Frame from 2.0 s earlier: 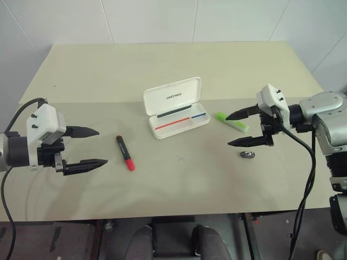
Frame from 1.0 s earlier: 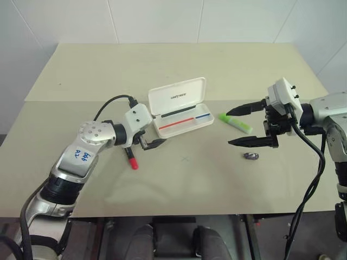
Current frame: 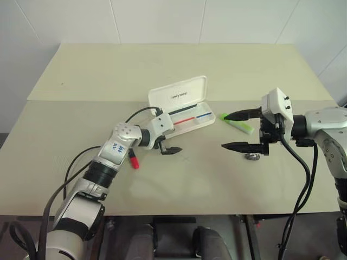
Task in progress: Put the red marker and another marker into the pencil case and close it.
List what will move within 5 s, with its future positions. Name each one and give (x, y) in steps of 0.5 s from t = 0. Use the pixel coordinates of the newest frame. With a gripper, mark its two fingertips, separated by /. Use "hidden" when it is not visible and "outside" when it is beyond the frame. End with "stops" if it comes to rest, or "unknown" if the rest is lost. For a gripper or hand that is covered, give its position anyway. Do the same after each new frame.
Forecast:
white pencil case: (181, 107) (182, 108) (183, 111) (186, 125) (189, 154) (191, 151) stops
left gripper: (175, 129)/(182, 149) (177, 131)/(182, 141) (177, 135)/(179, 140) (176, 149)/(178, 154) (173, 178)/(175, 182) (176, 175)/(178, 179) (178, 171)/(179, 180) (178, 165)/(179, 190) (148, 144)/(156, 171) (109, 124)/(129, 137) (119, 141)/(141, 139)
right gripper: (223, 118)/(221, 145) (224, 116)/(221, 144) (226, 111)/(223, 139) (231, 117)/(230, 144) (236, 123)/(235, 149) (236, 123)/(234, 149) (235, 123)/(233, 149) (234, 120)/(232, 147) (233, 115)/(232, 140) (237, 104)/(235, 129) (238, 98)/(237, 124)

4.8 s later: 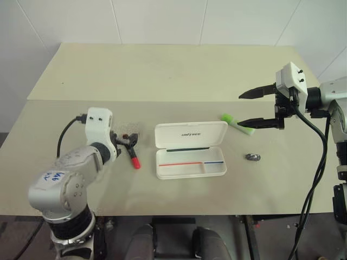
black marker with red cap: (131, 151) (133, 151) (135, 151) (124, 144) (125, 149) (157, 158) (181, 158) (187, 154) (186, 153) (185, 153) (183, 153)
left gripper: (116, 136)/(137, 136) (124, 148)/(146, 144) (131, 148)/(140, 146) (125, 137)/(132, 137) (133, 139)/(138, 144) (169, 151)/(172, 157) (193, 154)/(195, 160) (199, 151)/(200, 158) (201, 147)/(205, 161) (202, 136)/(211, 158) (180, 122)/(190, 146)
right gripper: (239, 97)/(237, 123) (237, 98)/(236, 124) (245, 99)/(242, 127) (238, 98)/(236, 126) (236, 100)/(234, 128) (242, 102)/(239, 131) (246, 104)/(242, 133) (247, 105)/(242, 133) (246, 106)/(240, 133) (247, 112)/(239, 132) (245, 115)/(237, 129)

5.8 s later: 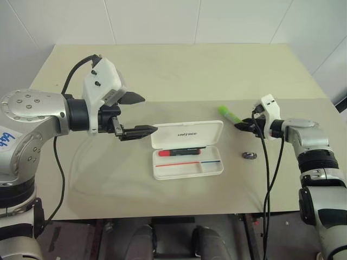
green highlighter: (232, 118) (216, 89) (182, 149) (175, 166) (175, 170) stops
small dark correction tape: (249, 155) (249, 155) (246, 154) (246, 154) (246, 154) (246, 154) (247, 154) (244, 154) (226, 152) (210, 164) (208, 165)
left gripper: (145, 100)/(158, 128) (136, 108)/(147, 136) (128, 141)/(133, 171) (129, 151)/(134, 180) (133, 151)/(138, 180) (152, 144)/(154, 176) (163, 140)/(165, 172) (159, 140)/(162, 171) (158, 142)/(161, 173) (155, 143)/(159, 173) (153, 140)/(158, 169)
right gripper: (241, 120)/(234, 125) (231, 92)/(224, 102) (194, 143)/(195, 156) (184, 156)/(188, 169) (189, 154)/(195, 176) (224, 150)/(230, 177) (249, 143)/(247, 162) (242, 149)/(241, 158) (225, 147)/(225, 155) (209, 159)/(211, 170) (209, 154)/(215, 180)

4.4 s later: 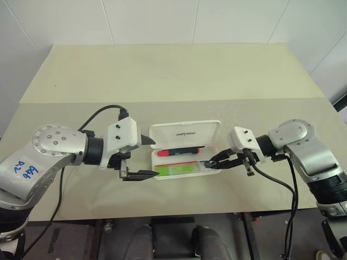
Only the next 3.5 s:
white pencil case: (185, 149) (186, 149) (185, 149) (190, 149) (188, 149) (189, 156) (190, 162) (187, 162)
left gripper: (156, 144)/(159, 173) (154, 141)/(158, 170) (135, 100)/(146, 127) (152, 108)/(155, 113) (162, 116)/(163, 118) (165, 133)/(166, 135) (176, 158)/(178, 160) (169, 143)/(170, 145)
right gripper: (209, 160)/(210, 167) (209, 155)/(214, 178) (232, 121)/(235, 150) (233, 109)/(233, 141) (232, 112)/(230, 142) (230, 113)/(228, 142) (229, 140)/(229, 168) (226, 136)/(227, 165)

